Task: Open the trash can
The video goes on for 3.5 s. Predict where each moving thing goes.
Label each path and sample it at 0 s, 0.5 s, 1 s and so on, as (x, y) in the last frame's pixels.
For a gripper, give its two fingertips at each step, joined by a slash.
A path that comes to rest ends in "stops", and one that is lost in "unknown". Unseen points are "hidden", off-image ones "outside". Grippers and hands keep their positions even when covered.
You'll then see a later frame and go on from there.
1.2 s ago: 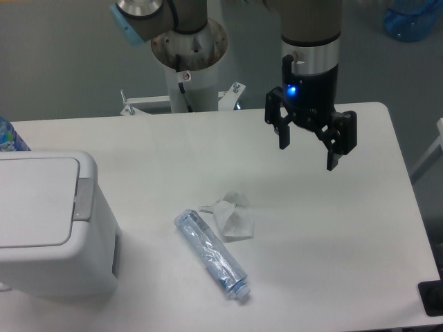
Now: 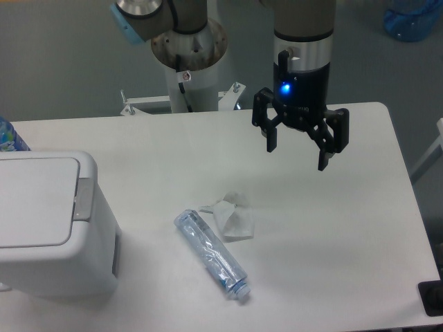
gripper: (321, 166)/(274, 150) (312, 172)/(264, 155) (307, 175)/(256, 161) (283, 190)/(229, 181) (215, 212)/(160, 204) (163, 215)/(108, 206) (148, 215)/(93, 204) (143, 215)/(90, 204)

